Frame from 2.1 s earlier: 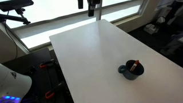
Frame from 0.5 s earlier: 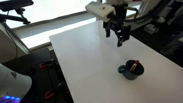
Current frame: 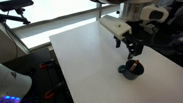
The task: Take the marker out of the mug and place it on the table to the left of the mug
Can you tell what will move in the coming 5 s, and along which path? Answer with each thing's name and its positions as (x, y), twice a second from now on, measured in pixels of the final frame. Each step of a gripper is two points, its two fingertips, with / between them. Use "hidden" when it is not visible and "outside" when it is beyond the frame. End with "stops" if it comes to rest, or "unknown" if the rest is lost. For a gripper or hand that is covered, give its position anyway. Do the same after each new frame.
gripper: (130, 58)/(118, 48) (129, 58)/(118, 48) (129, 61)/(118, 52) (137, 60)/(126, 51) (144, 64)/(133, 54) (142, 69)/(134, 60) (138, 68)/(136, 65) (138, 67)/(137, 66) (143, 67)/(136, 59) (142, 69)/(132, 58) (137, 70)/(131, 62)

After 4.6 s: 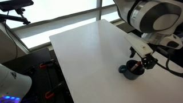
gripper: (141, 69)/(132, 58) (137, 70)/(131, 62) (137, 71)/(132, 64) (137, 67)/(133, 63) (139, 69)/(131, 63) (133, 70)/(131, 68) (132, 67)/(132, 67) (136, 63)/(135, 62) (141, 64)/(132, 59) (142, 66)/(129, 58) (138, 66)/(131, 61)

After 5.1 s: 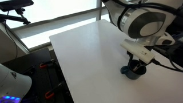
orange-capped marker: (136, 68) (136, 68) (136, 68) (136, 68) (136, 68) (136, 68) (135, 67) (133, 63) (133, 53) (128, 42) (103, 44)
gripper: (139, 66)/(131, 61) (143, 64)/(135, 57) (143, 65)/(137, 59) (144, 71)/(137, 63) (140, 71)/(135, 67) (139, 72)/(135, 68) (136, 67)/(134, 65) (136, 65)/(133, 64) (139, 58)/(136, 56) (133, 39)/(130, 38) (104, 44)/(102, 43)

